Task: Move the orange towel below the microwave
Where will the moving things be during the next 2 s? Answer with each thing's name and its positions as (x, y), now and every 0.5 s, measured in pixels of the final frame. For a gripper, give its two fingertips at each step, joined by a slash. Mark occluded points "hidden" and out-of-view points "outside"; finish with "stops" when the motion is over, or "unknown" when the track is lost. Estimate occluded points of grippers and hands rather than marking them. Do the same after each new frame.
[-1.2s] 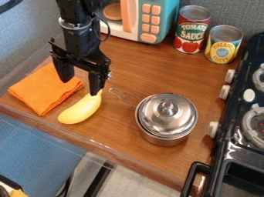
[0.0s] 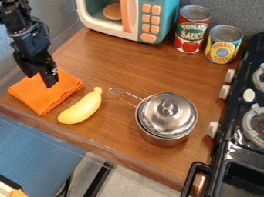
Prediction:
orange folded towel: (46, 88) (45, 88) (56, 72) (85, 60) (97, 54)
black robot gripper: (31, 77)/(49, 87) (27, 84)/(46, 94) (36, 73)/(60, 77) (67, 60)/(89, 65) (79, 56)/(101, 60)

